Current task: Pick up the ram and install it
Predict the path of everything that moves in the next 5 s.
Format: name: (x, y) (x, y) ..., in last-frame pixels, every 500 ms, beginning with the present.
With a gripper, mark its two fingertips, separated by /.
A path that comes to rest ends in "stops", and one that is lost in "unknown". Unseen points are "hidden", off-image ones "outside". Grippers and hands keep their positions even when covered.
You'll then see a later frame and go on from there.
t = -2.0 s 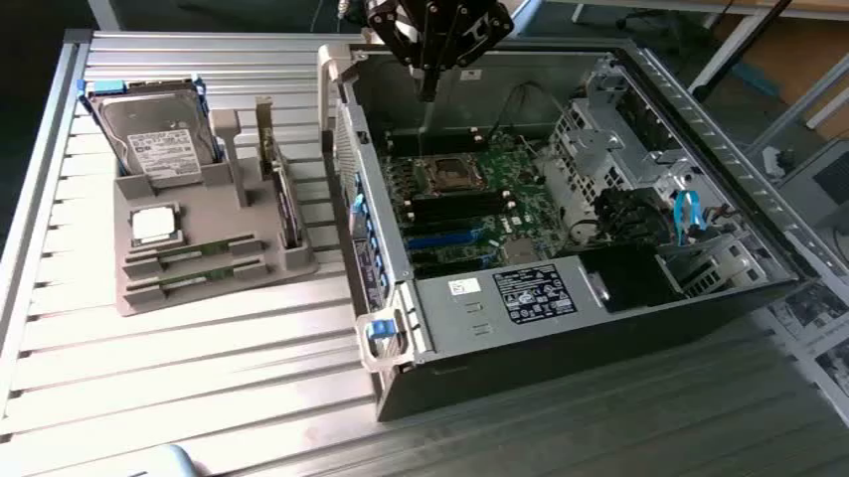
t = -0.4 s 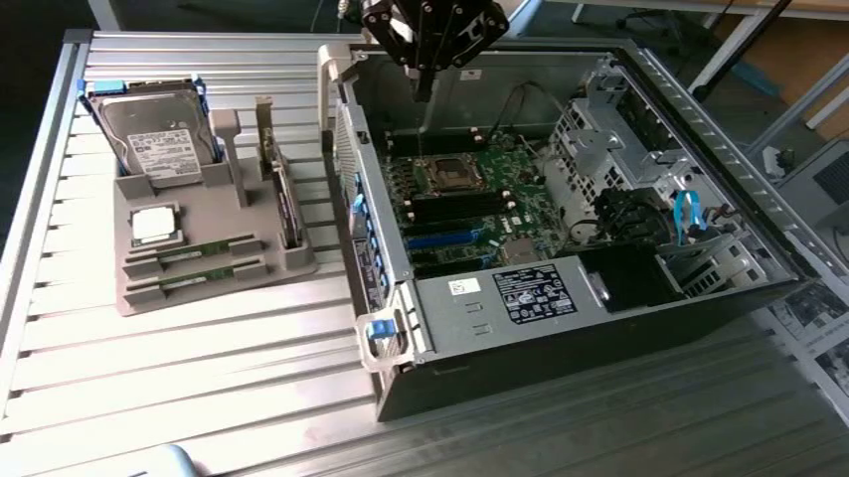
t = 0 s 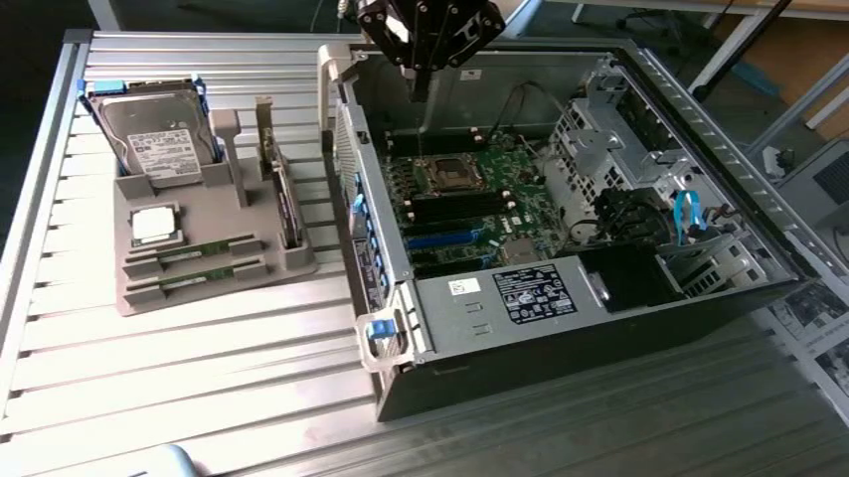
gripper: (417, 94)/(416, 94) (413, 94)/(413, 94) (410, 94)/(409, 94) (407, 94)/(407, 94) (402, 95)/(402, 95) (397, 95)/(397, 95) (391, 95)/(390, 95) (386, 95)/(385, 95) (381, 95)/(380, 95) (377, 95)/(376, 95) (370, 96)/(369, 96)

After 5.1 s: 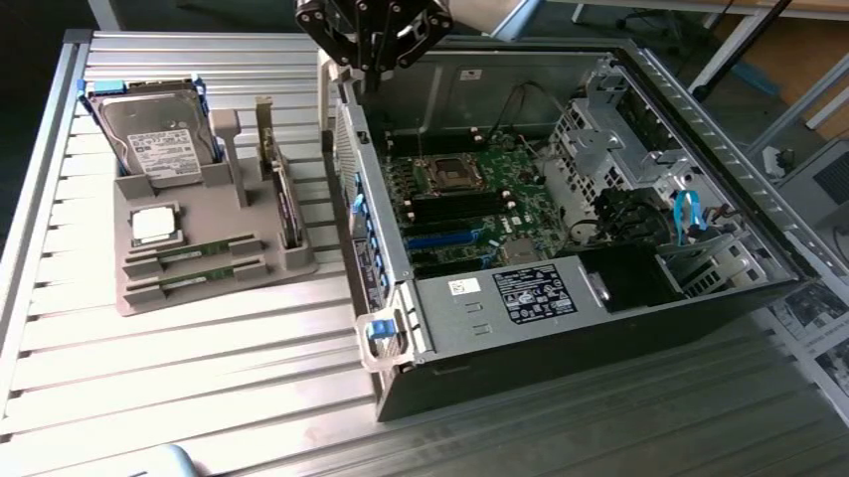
gripper: (368, 96)/(367, 96) (359, 96)/(359, 96) (350, 96)/(349, 96) (341, 97)/(340, 97) (332, 97)/(331, 97) (322, 98)/(321, 98) (313, 98)/(312, 98) (301, 98)/(300, 98) (291, 99)/(290, 99) (282, 99)/(281, 99) (273, 99)/(273, 99)

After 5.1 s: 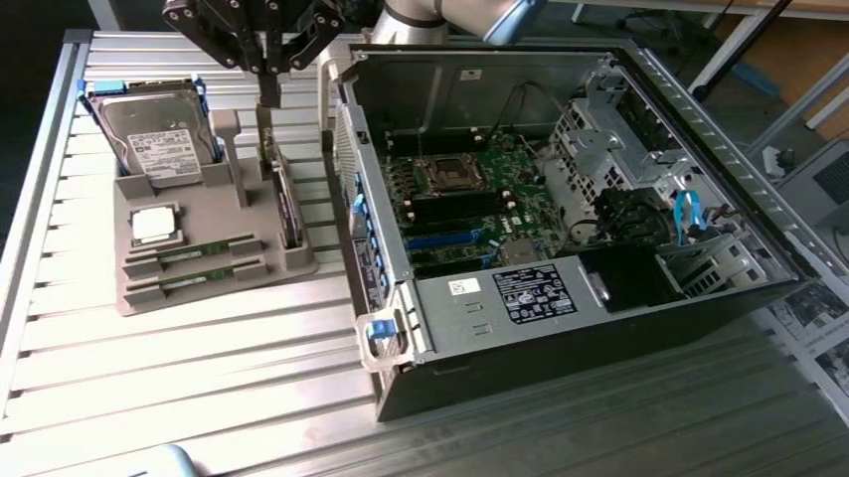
gripper: (272, 100)/(271, 100) (263, 100)/(262, 100) (256, 100)/(255, 100) (248, 100)/(247, 100) (238, 101)/(237, 101) (228, 101)/(227, 101) (218, 102)/(218, 102) (213, 102)/(212, 102) (213, 105)/(212, 105) (213, 108)/(212, 108) (213, 112)/(212, 112)

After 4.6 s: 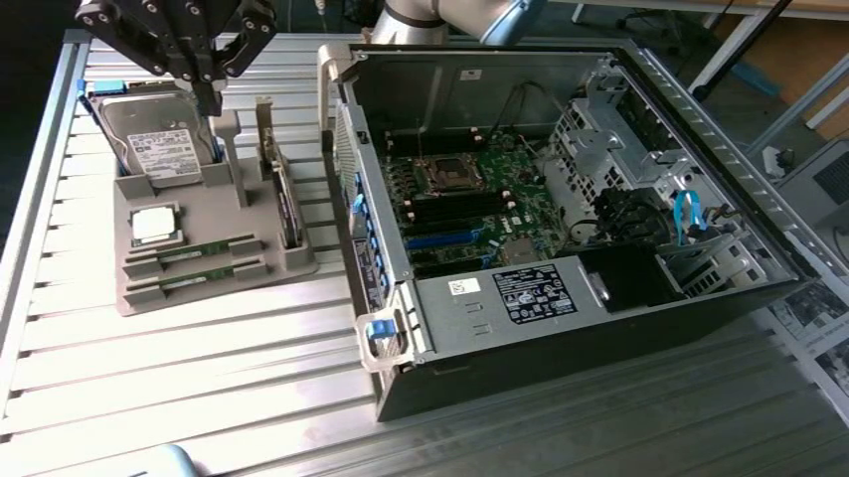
gripper: (213, 109)/(212, 109) (213, 113)/(212, 113) (213, 117)/(212, 117) (213, 121)/(212, 121) (213, 125)/(212, 125) (213, 128)/(213, 128) (214, 132)/(213, 132) (214, 135)/(213, 135) (214, 139)/(213, 139) (214, 144)/(213, 144) (214, 149)/(213, 149)

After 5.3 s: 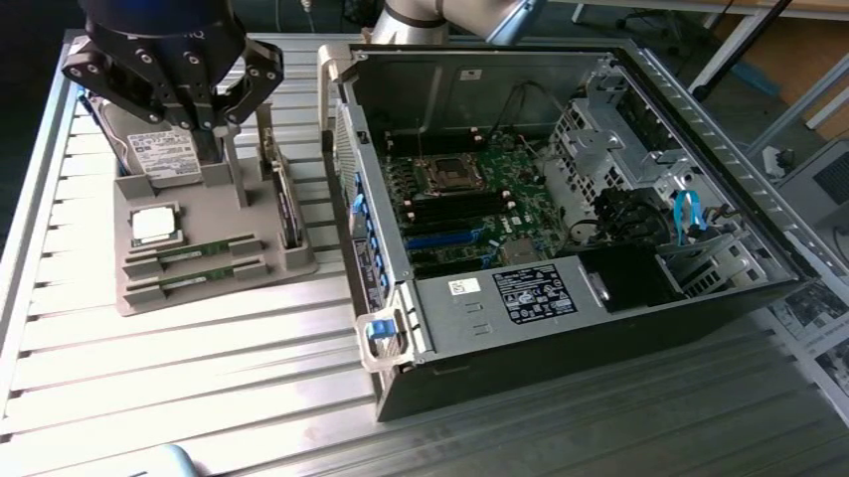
gripper: (214, 153)/(213, 153) (214, 159)/(213, 159) (214, 165)/(213, 165) (214, 169)/(214, 169) (214, 169)/(214, 169) (214, 169)/(214, 169) (214, 169)/(213, 169) (212, 169)/(211, 169) stops

